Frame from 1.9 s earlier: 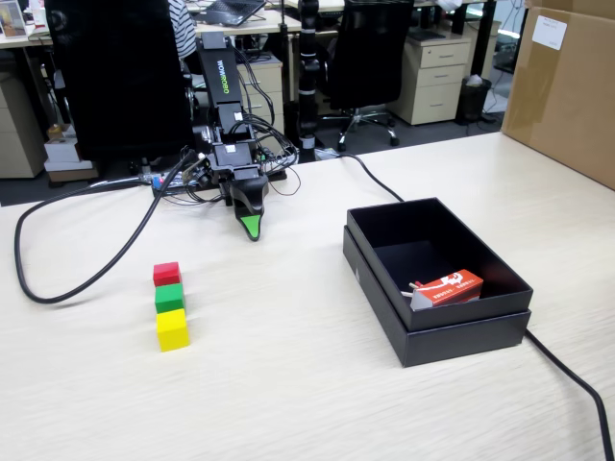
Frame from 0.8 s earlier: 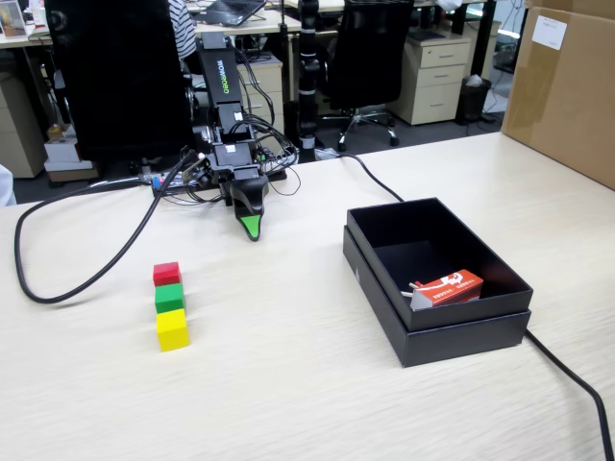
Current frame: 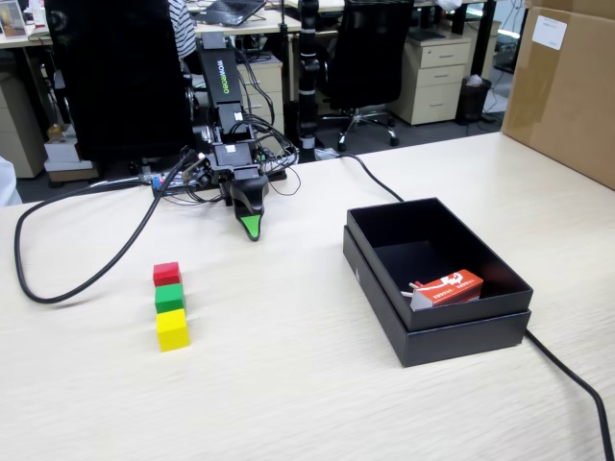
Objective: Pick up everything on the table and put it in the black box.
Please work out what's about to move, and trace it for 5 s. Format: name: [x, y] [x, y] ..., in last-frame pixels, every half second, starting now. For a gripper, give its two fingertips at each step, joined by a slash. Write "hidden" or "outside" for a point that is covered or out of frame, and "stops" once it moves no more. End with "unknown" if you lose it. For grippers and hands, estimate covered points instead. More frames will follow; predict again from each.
red cube: [167, 278] [167, 278] [167, 278] [167, 278] [167, 278] [167, 278] [168, 276] [171, 270] [204, 247] [324, 164] [384, 202]
black robot gripper: [258, 214]/[255, 240] [258, 214]/[255, 240] [247, 206]/[245, 214] [221, 214]/[222, 206] [182, 244]/[186, 229] [162, 271]/[168, 255] [160, 288]/[166, 269] [161, 288]/[168, 272] [194, 262]/[196, 251] [326, 175]/[307, 179] [391, 215]/[368, 215]

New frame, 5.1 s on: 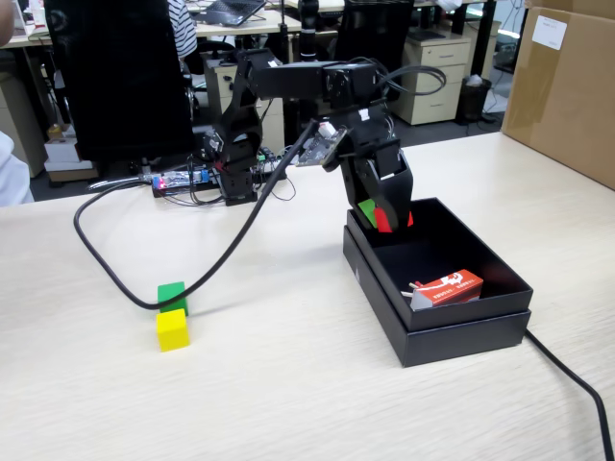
red cube: [393, 216] [397, 238] [402, 253] [401, 276] stops
green cube: [173, 300] [173, 300] [173, 300] [173, 300] [173, 300] [173, 300] [173, 300] [173, 300] [183, 272] [334, 195] [407, 225]
black robot gripper: [401, 230]/[378, 228] [406, 254]/[382, 246] [412, 260]/[386, 253] [398, 231]/[363, 232] [318, 255]/[298, 249] [238, 279]/[233, 266] [158, 303]/[167, 283] [165, 315]/[170, 297] [178, 292]/[182, 274] [340, 209]/[322, 209] [419, 235]/[396, 232]

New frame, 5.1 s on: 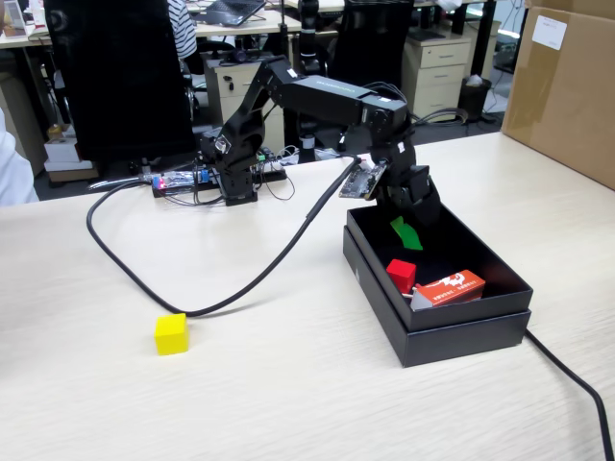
green cube: [416, 236] [415, 244] [414, 251] stops
yellow cube: [172, 334] [172, 334] [172, 334] [172, 334] [172, 333] [184, 317] [305, 228] [386, 218] [386, 254] [383, 260] [383, 260]
black robot gripper: [429, 247]/[406, 241] [331, 247]/[319, 241] [233, 248]/[232, 240] [175, 293]/[181, 275] [164, 339]/[171, 316] [180, 336]/[184, 316] [314, 241]/[300, 237] [399, 230]/[376, 225] [411, 220]/[379, 223] [360, 191]/[335, 205] [267, 186]/[264, 203]

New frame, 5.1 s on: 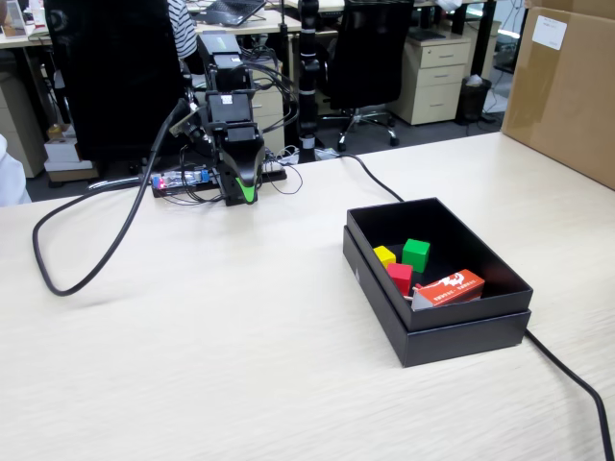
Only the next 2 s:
black robot gripper: [249, 185]/[250, 203] [258, 216]/[252, 236] stops

